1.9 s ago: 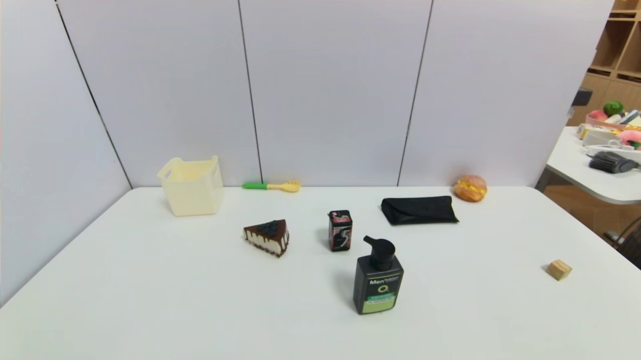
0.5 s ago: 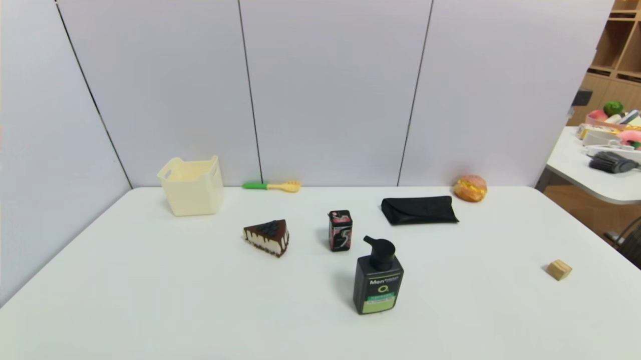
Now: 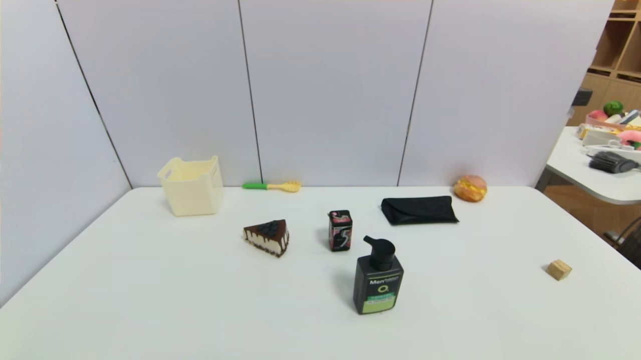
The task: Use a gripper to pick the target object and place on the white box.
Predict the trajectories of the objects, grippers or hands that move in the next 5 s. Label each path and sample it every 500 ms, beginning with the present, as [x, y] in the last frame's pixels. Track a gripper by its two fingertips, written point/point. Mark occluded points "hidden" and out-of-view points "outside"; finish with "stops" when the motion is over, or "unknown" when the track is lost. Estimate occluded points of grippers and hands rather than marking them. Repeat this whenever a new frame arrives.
black pump bottle with green label: [379, 278] [379, 278] [379, 278] [379, 278] [379, 278] [379, 278] [379, 278] [378, 276] [379, 271] [309, 216] [244, 165]
black robot gripper: outside [73, 274]/[125, 331] [197, 246]/[226, 307] [280, 239]/[308, 292] [330, 256]/[363, 314] [350, 256]/[383, 312] [369, 256]/[403, 311] [379, 272]/[395, 294] [378, 267]/[394, 288] [312, 213]/[328, 231] [250, 163]/[265, 176]

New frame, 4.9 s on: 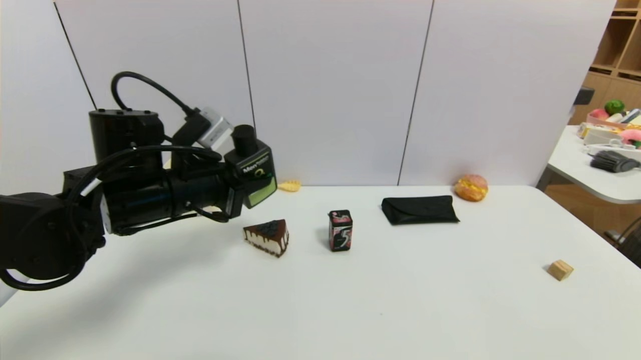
black pump bottle with green label: [249, 169] [208, 137] [182, 130] [180, 139] [183, 147] [187, 153] [188, 157] [189, 171] [190, 182] stops
black robot gripper: [255, 167]/[270, 181] [213, 136]/[228, 147] [186, 129]/[200, 137] [184, 138]/[196, 145] [188, 145]/[199, 152] [192, 152]/[203, 159] [193, 156]/[205, 163] [189, 153]/[209, 164] [182, 144]/[209, 157] [151, 120]/[187, 132] [74, 137]/[131, 159]

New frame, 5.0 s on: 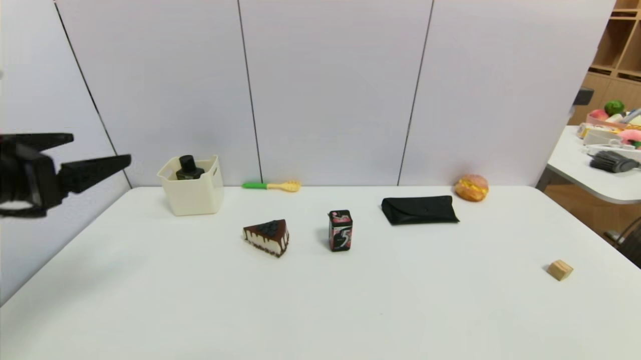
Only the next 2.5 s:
black robot gripper: [74, 137]/[131, 159] [3, 268]/[75, 311] outside outside outside outside

